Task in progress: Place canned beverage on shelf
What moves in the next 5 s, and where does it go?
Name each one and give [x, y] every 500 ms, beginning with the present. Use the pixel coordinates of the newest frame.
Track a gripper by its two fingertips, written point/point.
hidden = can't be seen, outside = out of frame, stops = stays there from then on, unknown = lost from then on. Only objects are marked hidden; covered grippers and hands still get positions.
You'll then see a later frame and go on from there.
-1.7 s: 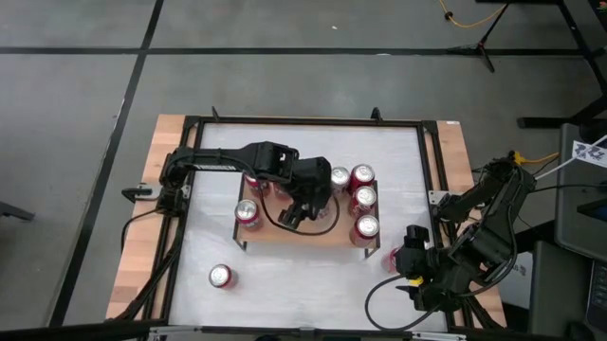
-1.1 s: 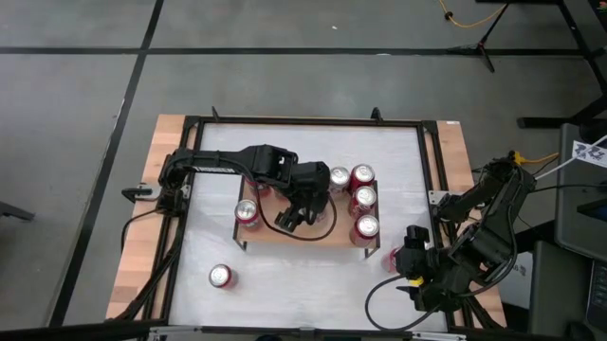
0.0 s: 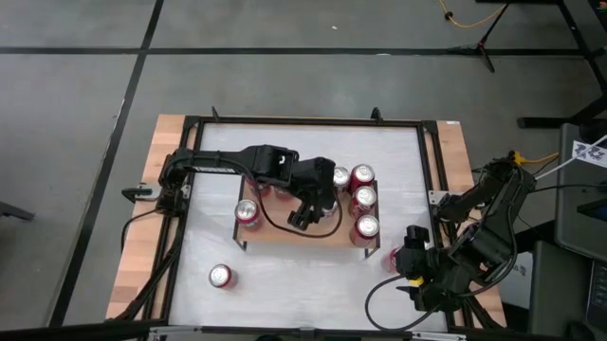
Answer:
silver soda can: [326, 207] [326, 207] [326, 207] [328, 206] [334, 205] stops
robot's left gripper: [334, 191]/[324, 214] [331, 186]/[322, 210] [313, 194]/[313, 219] [308, 206]/[308, 230] [320, 203]/[320, 228] [326, 201]/[327, 225] [318, 202]/[318, 227] [281, 208]/[281, 235] [242, 224]/[248, 250] [216, 259]/[234, 273] [202, 273]/[226, 276]
robot's right gripper: [397, 287]/[395, 258] [397, 287]/[395, 258] [396, 287]/[395, 258] [396, 287]/[395, 258] [396, 287]/[395, 258] [396, 287]/[395, 258] [398, 286]/[395, 257] [404, 275]/[401, 246] [417, 285]/[413, 255] [409, 289]/[405, 258] [409, 290]/[405, 259]

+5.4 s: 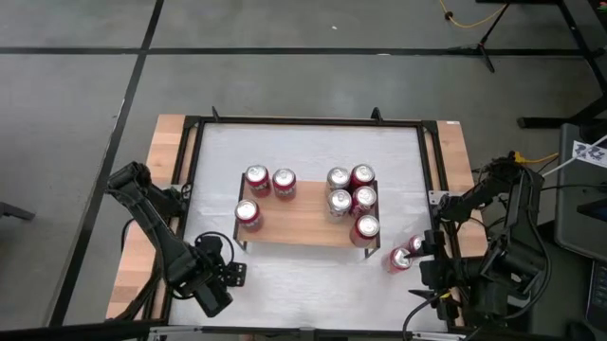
robot's left gripper: [209, 273]/[232, 275] [212, 270]/[234, 271] [217, 276]/[239, 278] [219, 276]/[238, 280] [232, 272]/[244, 286] [241, 272]/[242, 291] [239, 272]/[236, 295] [238, 273]/[238, 296] [236, 273]/[239, 295] [231, 274]/[244, 291] [224, 282]/[242, 293]

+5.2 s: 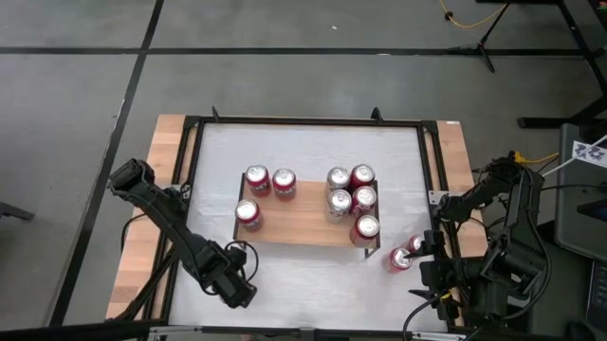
robot's left gripper: [223, 285]/[242, 296] [225, 286]/[241, 295] [237, 275]/[246, 289] [238, 259]/[240, 276] [235, 261]/[235, 281] [234, 258]/[235, 283] [231, 258]/[240, 282] [226, 262]/[243, 280] [228, 264]/[244, 282] [230, 266]/[243, 279] [248, 286]/[256, 302]

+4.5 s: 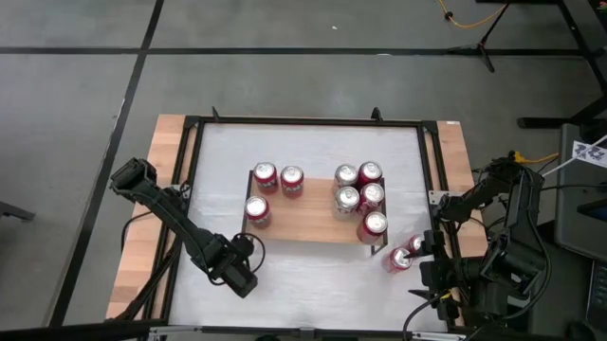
red soda can: hidden [259, 300] [282, 267] [305, 233] [287, 213] [288, 213] [285, 210] stops
robot's left gripper: [230, 266]/[243, 279] [248, 286]/[256, 302] [281, 273]/[285, 291] [292, 222]/[295, 240] [276, 199]/[281, 216] [280, 197]/[284, 214] stops

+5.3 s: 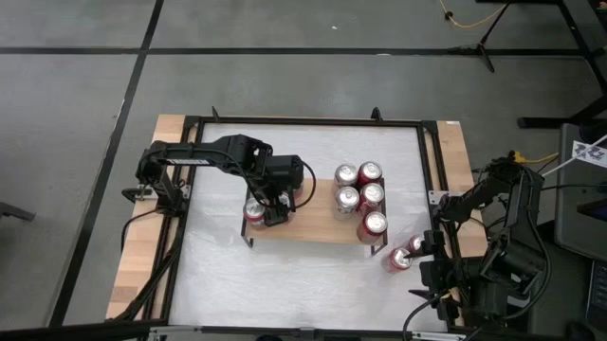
robot's left gripper: [280, 193]/[285, 215] [282, 191]/[287, 213] [274, 179]/[274, 205] [241, 188]/[238, 217] [240, 198]/[236, 225] [245, 204]/[241, 229] stops
robot's right gripper: [409, 290]/[405, 259] [409, 290]/[405, 259] [410, 287]/[406, 257] [417, 265]/[416, 236] [426, 247]/[427, 222] [428, 256]/[426, 231] [425, 260]/[421, 236] [423, 257]/[420, 234] [418, 258]/[415, 234] [415, 260]/[412, 236] [413, 257]/[412, 239]

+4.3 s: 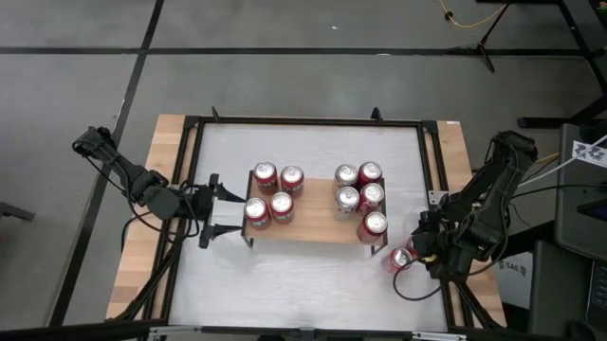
red soda can: [415, 246] [416, 244] [416, 241] [416, 237] stops
robot's right gripper: [415, 260]/[412, 236] [414, 259]/[412, 237] [412, 256]/[414, 236] [413, 240]/[422, 225] [411, 234]/[424, 221] [411, 234]/[423, 221] [409, 236]/[424, 219] [412, 239]/[428, 222] [415, 244]/[431, 226] [421, 246]/[430, 221] [423, 247]/[424, 219]

